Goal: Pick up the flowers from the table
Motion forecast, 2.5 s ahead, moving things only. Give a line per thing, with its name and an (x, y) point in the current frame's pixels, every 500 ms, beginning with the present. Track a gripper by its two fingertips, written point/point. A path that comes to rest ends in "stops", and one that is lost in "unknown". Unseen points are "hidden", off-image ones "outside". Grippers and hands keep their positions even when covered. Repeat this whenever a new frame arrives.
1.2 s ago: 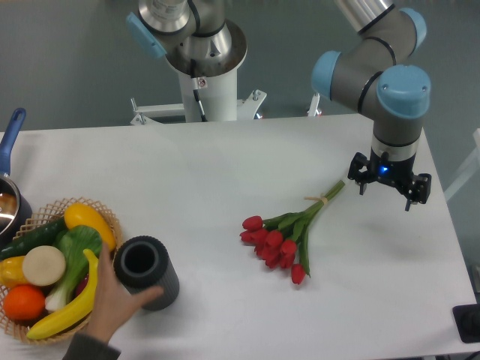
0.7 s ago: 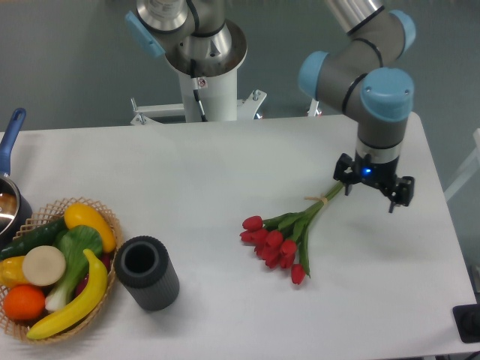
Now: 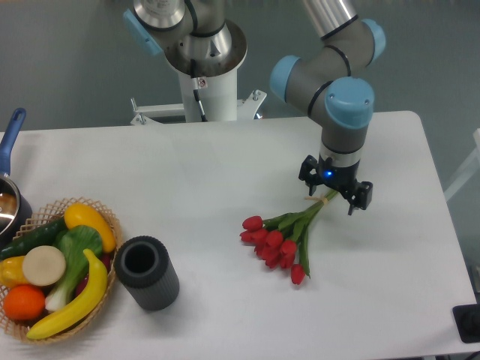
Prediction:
bouquet of red tulips: (291, 231) (291, 231) (291, 231) (293, 232) (295, 234) (317, 225)
gripper: (349, 210)/(314, 193) (323, 222)/(289, 202) (310, 235)/(277, 215) (305, 241)/(274, 220) (292, 232)/(292, 232) (311, 225)/(311, 225)

